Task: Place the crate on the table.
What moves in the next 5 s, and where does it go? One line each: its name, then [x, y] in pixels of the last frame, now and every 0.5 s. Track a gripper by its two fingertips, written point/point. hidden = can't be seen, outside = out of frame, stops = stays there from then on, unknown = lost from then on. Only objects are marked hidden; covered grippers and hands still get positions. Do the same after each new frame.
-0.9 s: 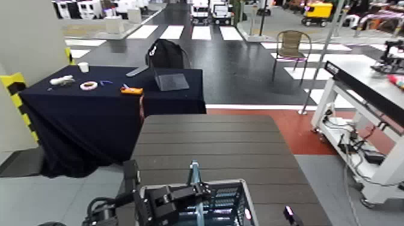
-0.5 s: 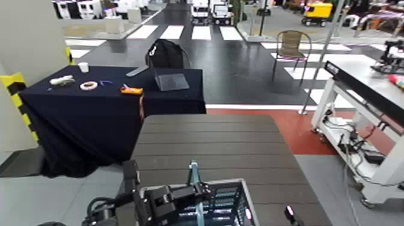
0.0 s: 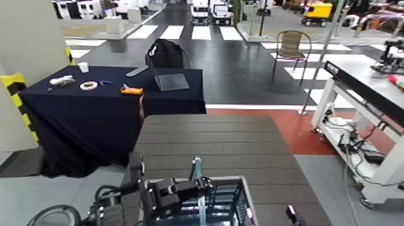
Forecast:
blue plastic crate with handles: [200, 218] [203, 203] [207, 188] [211, 178] [211, 171] [211, 171] [211, 174] [212, 177] [215, 181] stops
robot's left gripper: [212, 183]/[212, 182] [214, 167]/[215, 167] [223, 152]/[223, 151] [226, 142]/[226, 141] [224, 132]/[224, 132] [219, 135]/[220, 135] [220, 136]/[221, 135] [222, 137]/[222, 137] [221, 141]/[225, 134] [214, 148]/[224, 131] [196, 144]/[213, 133]

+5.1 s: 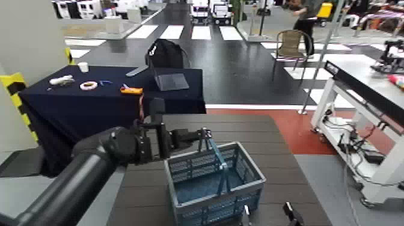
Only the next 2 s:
robot's left gripper: [191, 141]/[210, 133] [168, 129]/[192, 129] [142, 140]/[172, 141] [120, 161]/[154, 162] [104, 185]/[142, 184]
robot's right gripper: [246, 212]/[287, 207] [249, 213]/[290, 209] [251, 213]/[293, 210] [253, 214]/[295, 211] [253, 215]/[295, 212]

